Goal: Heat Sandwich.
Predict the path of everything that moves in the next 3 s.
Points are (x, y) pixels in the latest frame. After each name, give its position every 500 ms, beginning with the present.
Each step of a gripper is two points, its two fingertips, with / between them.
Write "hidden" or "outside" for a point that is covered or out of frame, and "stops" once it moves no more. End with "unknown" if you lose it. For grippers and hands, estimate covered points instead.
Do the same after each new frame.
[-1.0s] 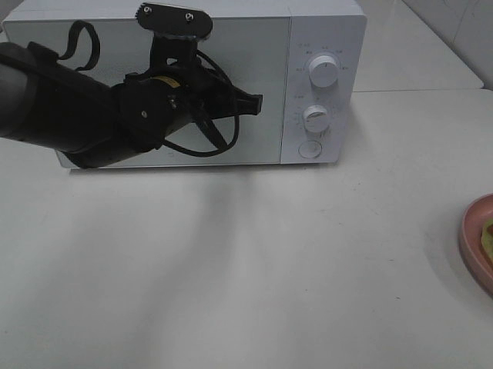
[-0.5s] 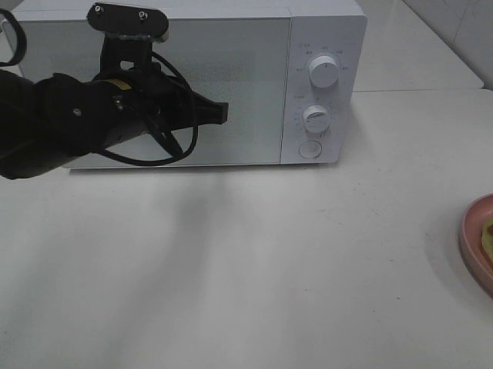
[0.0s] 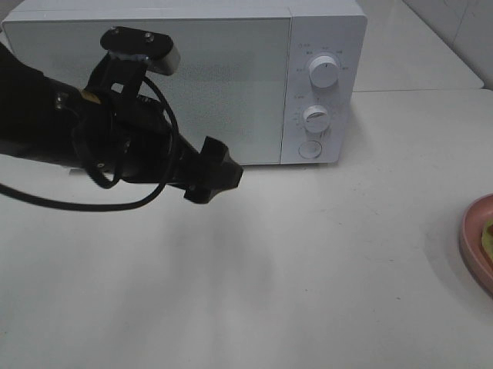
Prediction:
black robot gripper: (236, 183)/(241, 169) (123, 207)/(130, 191) outside outside outside outside outside

